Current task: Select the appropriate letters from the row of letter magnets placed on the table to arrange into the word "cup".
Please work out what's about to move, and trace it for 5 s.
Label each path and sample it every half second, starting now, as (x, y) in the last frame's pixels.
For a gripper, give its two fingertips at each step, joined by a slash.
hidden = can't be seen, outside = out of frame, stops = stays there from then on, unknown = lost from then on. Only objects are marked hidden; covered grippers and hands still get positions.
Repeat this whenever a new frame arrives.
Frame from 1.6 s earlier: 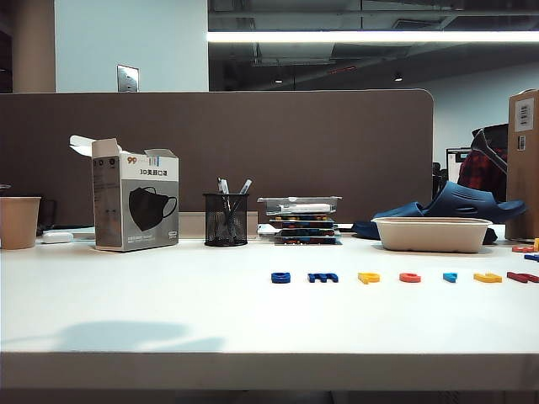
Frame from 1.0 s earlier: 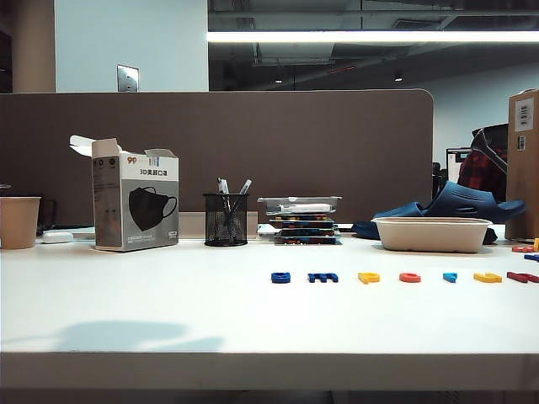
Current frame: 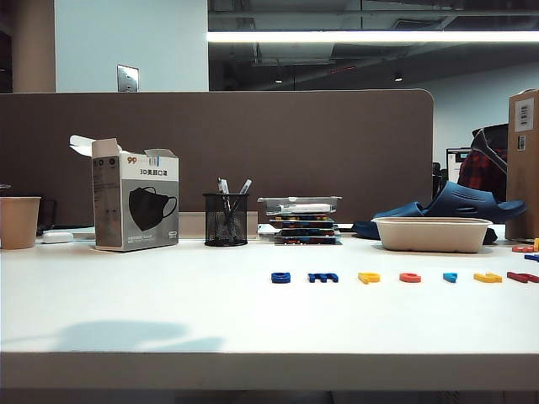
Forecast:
robot's right gripper: outside outside outside outside (429, 102)/(449, 106) (406, 164)/(434, 168) (392, 212)/(421, 215) (394, 238)/(423, 242) (387, 253)/(416, 255) (385, 264)/(420, 266) (387, 276)/(423, 278)

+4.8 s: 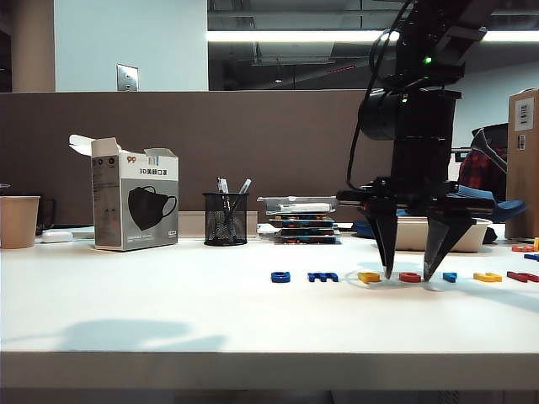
robot's right gripper: (388, 276)/(424, 278) (388, 276)/(423, 278) (391, 276)/(421, 278) (391, 276)/(421, 278) (396, 277)/(417, 278) (396, 277)/(417, 278) (398, 277)/(415, 278) (397, 277)/(415, 278) (390, 275)/(416, 277) (385, 271)/(410, 273) (384, 276)/(410, 278)

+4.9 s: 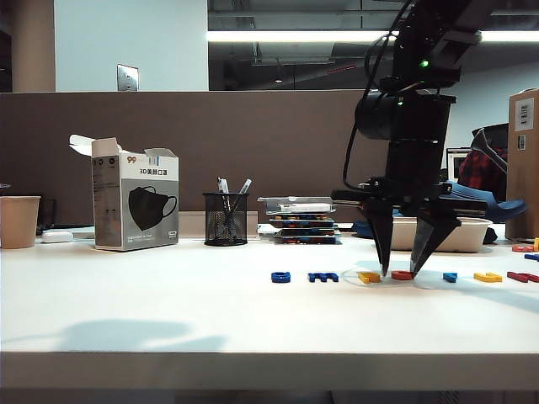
red letter c magnet: (402, 275) (402, 275) (403, 275) (403, 275) (401, 266) (400, 231) (411, 172) (420, 141) (397, 174) (375, 244) (375, 289)
robot's right gripper: (384, 276)/(410, 278) (389, 277)/(409, 278) (391, 277)/(407, 278) (392, 277)/(406, 278) (393, 276)/(408, 278) (387, 235)/(401, 236) (399, 170)/(414, 172) (411, 128)/(428, 131) (394, 172)/(413, 176) (363, 235)/(382, 239) (365, 293)/(384, 295)

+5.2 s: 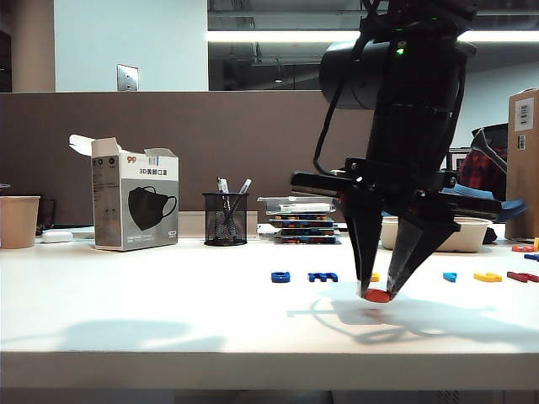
red letter c magnet: (376, 295) (375, 305) stops
robot's right gripper: (365, 293)/(384, 295) (364, 303)/(383, 306) (359, 304)/(385, 307) (347, 301)/(393, 307) (337, 291)/(387, 300) (339, 229)/(385, 234) (378, 189)/(420, 191) (466, 192)/(509, 191) (461, 230)/(501, 230) (464, 248)/(503, 249) (466, 262)/(503, 263)

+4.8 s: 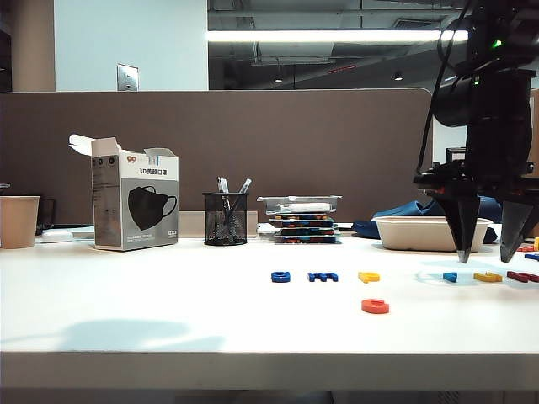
robot's right gripper: (465, 259)/(504, 259) (471, 261)/(508, 262) (466, 272)/(503, 274) (466, 274)/(503, 276) (468, 275)/(501, 276) (470, 278)/(503, 279) (476, 278)/(501, 279) (479, 278)/(500, 279) stops

